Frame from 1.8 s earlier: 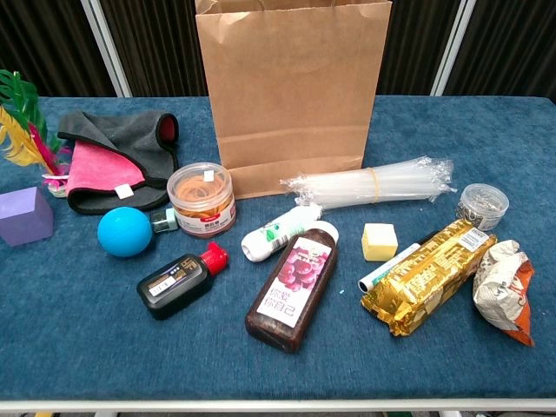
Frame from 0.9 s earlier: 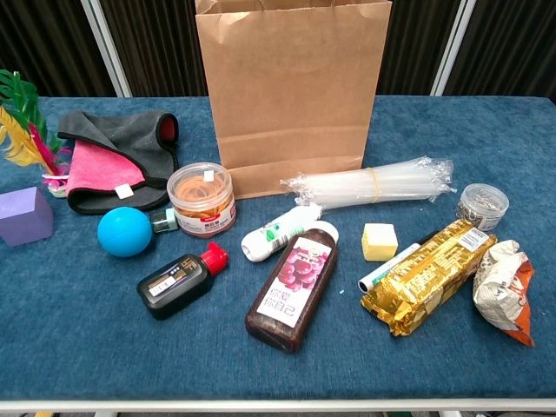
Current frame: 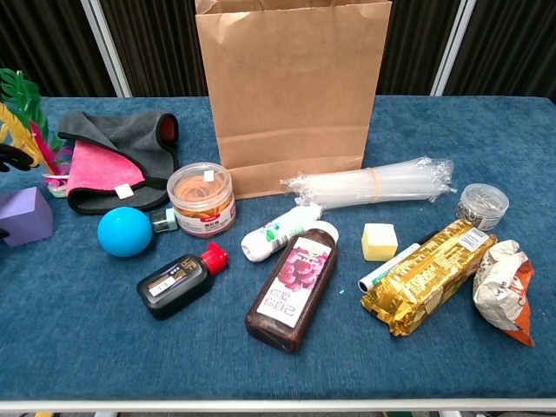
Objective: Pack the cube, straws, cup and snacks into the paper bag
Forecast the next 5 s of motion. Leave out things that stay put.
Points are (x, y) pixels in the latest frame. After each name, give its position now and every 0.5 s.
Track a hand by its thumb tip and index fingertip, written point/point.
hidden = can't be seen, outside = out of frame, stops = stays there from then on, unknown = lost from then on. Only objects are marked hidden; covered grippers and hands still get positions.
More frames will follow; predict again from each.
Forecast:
left robot hand: (9, 235)/(32, 162) (16, 235)/(36, 189) (22, 226)/(27, 186) outside outside outside outside outside outside outside outside

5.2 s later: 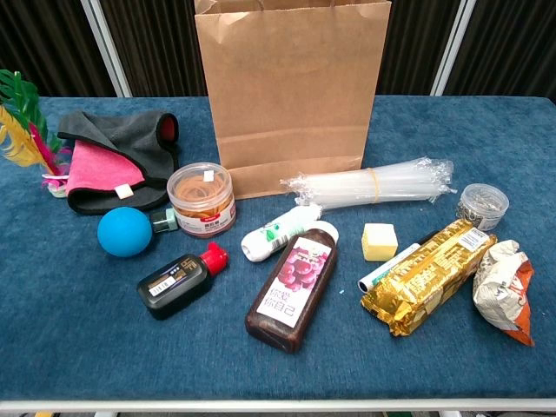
bundle of clear straws: (372, 185) (372, 185) (372, 185) (372, 185) (372, 185) (372, 188) (375, 187) (401, 139) (434, 5) hidden hidden
right robot hand: outside outside outside (523, 235)/(456, 174) (449, 208)/(414, 148) (409, 208)/(392, 170) (408, 194)/(398, 169) (438, 146)/(431, 118) (497, 1)/(486, 0) outside outside

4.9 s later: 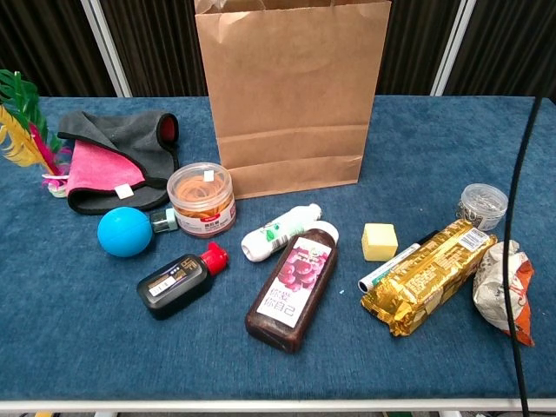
bundle of clear straws: hidden hidden (310, 2) (347, 3) stops
small clear plastic cup: (482, 207) (482, 207) (482, 207) (482, 207) (482, 207) (482, 207) (482, 207) (483, 204) (483, 184) hidden hidden
right robot hand: outside outside outside outside outside (534, 225)/(502, 163) (502, 227)/(472, 173) (487, 222)/(464, 180) (484, 201)/(465, 166) outside outside

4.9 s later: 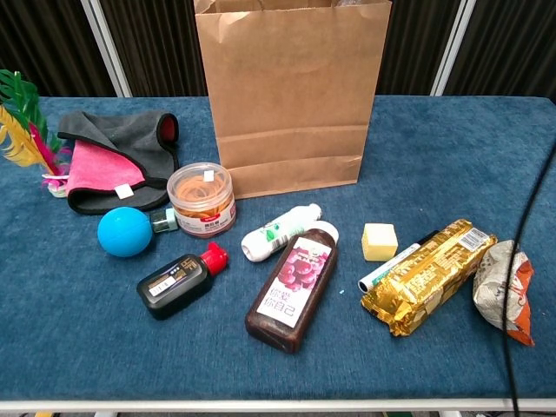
orange and white snack bag: (505, 291) (505, 291) (505, 291) (505, 291) (505, 291) (505, 291) (503, 292) (509, 293) (509, 277) hidden hidden
right robot hand: outside outside outside outside (533, 278)/(484, 209) (522, 295)/(485, 245) (536, 313)/(494, 263) (527, 303)/(503, 266) (517, 285)/(512, 259) outside outside

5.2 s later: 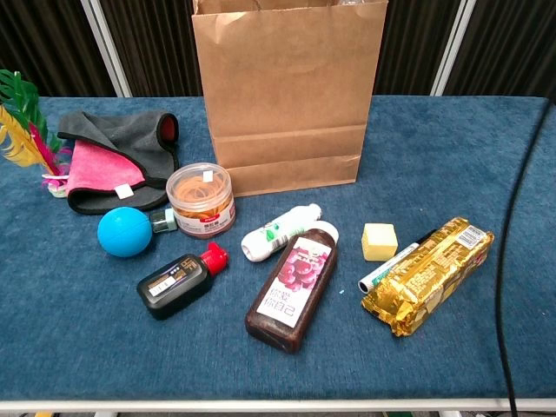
gold biscuit packet: (427, 276) (427, 276) (427, 276) (427, 276) (427, 276) (427, 276) (428, 271) (436, 102) hidden hidden (274, 2)
right robot hand: outside outside outside (512, 132)/(469, 70) (492, 255)/(434, 187) (469, 274)/(419, 217) (462, 268)/(436, 231) (486, 110)/(460, 56) outside outside outside

